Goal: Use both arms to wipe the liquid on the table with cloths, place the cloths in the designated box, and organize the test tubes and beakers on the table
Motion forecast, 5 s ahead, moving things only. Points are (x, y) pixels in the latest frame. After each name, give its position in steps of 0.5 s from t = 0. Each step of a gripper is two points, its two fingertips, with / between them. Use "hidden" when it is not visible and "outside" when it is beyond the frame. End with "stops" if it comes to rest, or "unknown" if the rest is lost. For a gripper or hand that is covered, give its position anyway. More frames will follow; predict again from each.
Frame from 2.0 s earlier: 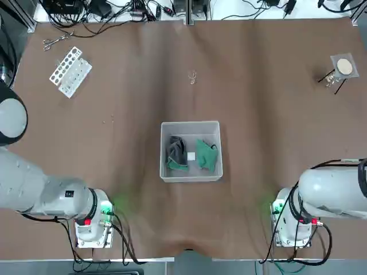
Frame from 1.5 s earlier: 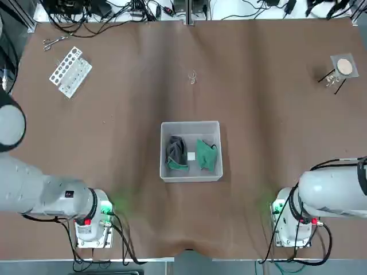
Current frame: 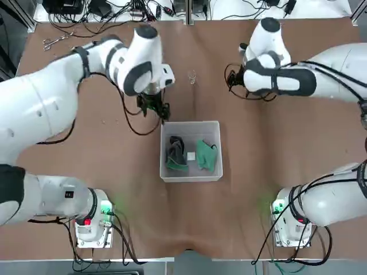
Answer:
grey and green cloth: (177, 154) (177, 154) (177, 154) (177, 154) (177, 155) (180, 148) (178, 121) (160, 92) (136, 97) (122, 107) (117, 116)
green cloth: (206, 155) (206, 155) (206, 155) (206, 155) (206, 155) (206, 155) (206, 155) (206, 155) (205, 156) (204, 155) (208, 143)
left gripper: (144, 116)/(163, 123) (158, 134)/(176, 139) (168, 146)/(184, 150) (170, 150)/(184, 152) (175, 153)/(179, 154) (181, 143)/(185, 144) (177, 113)/(181, 114) (159, 82)/(163, 82) (134, 86)/(138, 87) (120, 95)/(124, 95) (114, 110)/(118, 110)
right gripper: (229, 90)/(243, 96) (227, 96)/(241, 103) (225, 100)/(239, 108) (224, 103)/(237, 110) (222, 103)/(236, 109) (220, 105)/(233, 112) (207, 123)/(221, 129) (198, 142)/(212, 147) (199, 145)/(209, 149) (200, 146)/(206, 148) (206, 132)/(209, 133)

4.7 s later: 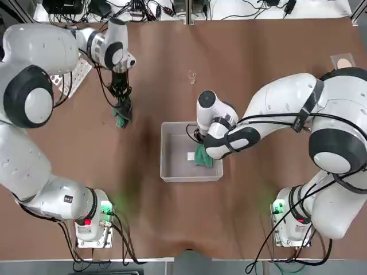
grey and green cloth: (122, 113) (114, 118) (97, 122) (82, 125) (90, 124) (121, 117) (134, 111) (149, 105) (165, 128) (177, 148) (178, 152)
green cloth: (204, 154) (211, 136) (232, 113) (251, 96) (250, 110) (261, 119) (288, 131) (290, 123) (271, 122) (281, 123) (294, 119)
left gripper: (120, 101)/(124, 101) (111, 116)/(115, 116) (93, 122)/(97, 122) (79, 125)/(83, 125) (88, 122)/(92, 122) (118, 113)/(122, 113) (132, 101)/(136, 101) (146, 93)/(150, 93) (165, 116)/(169, 116) (176, 137)/(180, 137) (168, 117)/(188, 120)
right gripper: (201, 144)/(205, 146) (208, 123)/(212, 125) (232, 99)/(235, 101) (252, 82)/(256, 84) (251, 98)/(254, 99) (264, 108)/(267, 109) (290, 119)/(293, 120) (287, 112)/(290, 114) (268, 111)/(271, 113) (282, 111)/(285, 114) (295, 107)/(298, 109)

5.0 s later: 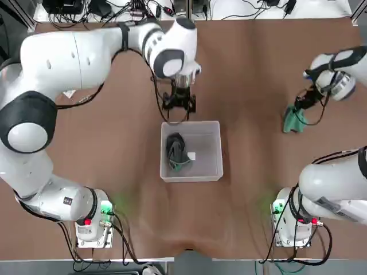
green cloth: (294, 119) (262, 104) (222, 125) (206, 142) (204, 151) stops
left gripper: (168, 117)/(188, 120) (162, 77)/(181, 74) (171, 66)/(186, 60) (177, 66)/(190, 58) (181, 68)/(191, 61) (181, 69)/(190, 64) (182, 70)/(189, 66) stops
right gripper: (295, 107)/(298, 109) (264, 89)/(268, 92) (224, 112)/(228, 114) (208, 126)/(216, 132) (220, 78)/(237, 91) (236, 72)/(246, 79) (252, 65)/(254, 68) (241, 62)/(240, 72) (225, 58)/(225, 74) (210, 62)/(210, 79) (206, 61)/(206, 78)

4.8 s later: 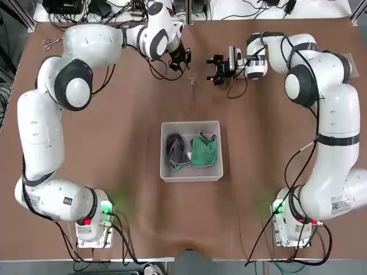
clear glass test tube: (191, 76) (191, 76) (191, 76) (191, 74) (189, 68) (173, 54) (138, 38) (81, 27) (56, 34) (54, 46) (57, 52)
left gripper: (183, 73)/(190, 69) (184, 72)/(190, 69) (186, 70)/(189, 69) (186, 68)/(189, 67) (185, 62)/(188, 61) (170, 48)/(173, 46) (135, 32)/(138, 30) (78, 21)/(81, 19) (51, 27)/(54, 26) (50, 40)/(54, 38) (53, 45)/(56, 44)
right gripper: (206, 61)/(206, 78) (206, 60)/(206, 76) (206, 58)/(206, 75) (206, 58)/(206, 75) (206, 58)/(205, 74) (201, 63)/(200, 79) (195, 68)/(194, 84) (193, 68)/(192, 84) (193, 66)/(192, 83) (192, 66)/(190, 82) (190, 68)/(188, 80)

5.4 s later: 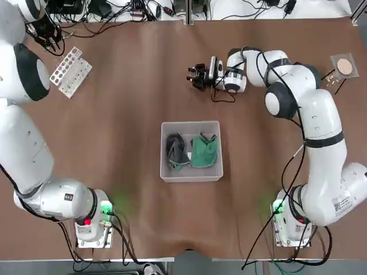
small glass beaker: (194, 75) (194, 75) (195, 71) (199, 63) (215, 53) (240, 46) (265, 39) (292, 40) (320, 44) (334, 47) (344, 50)
clear glass test tube: (58, 57) (59, 60) (60, 65) stops
left gripper: (55, 50)/(58, 48) (56, 52)/(59, 50) (50, 46)/(62, 40) (45, 34)/(61, 27) outside outside (73, 17)/(92, 18) stops
right gripper: (189, 69)/(187, 78) (189, 69)/(188, 77) (190, 66)/(189, 74) (195, 58)/(193, 65) (210, 48)/(209, 55) (234, 41)/(233, 48) (258, 34)/(257, 41) (285, 36)/(284, 43) (313, 41)/(311, 48) (326, 43)/(325, 50) (336, 44)/(335, 52)

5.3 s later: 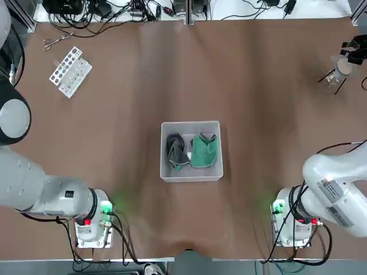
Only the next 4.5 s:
small glass beaker: (350, 51) (350, 55) (351, 58) (353, 60) stops
right gripper: (342, 45)/(341, 53) (342, 49)/(341, 57) (344, 51)/(342, 60) (347, 50)/(344, 64) (356, 50)/(353, 66) (364, 51)/(362, 66) outside (350, 8)/(352, 19) (325, 4)/(344, 3) (314, 3)/(335, 0)

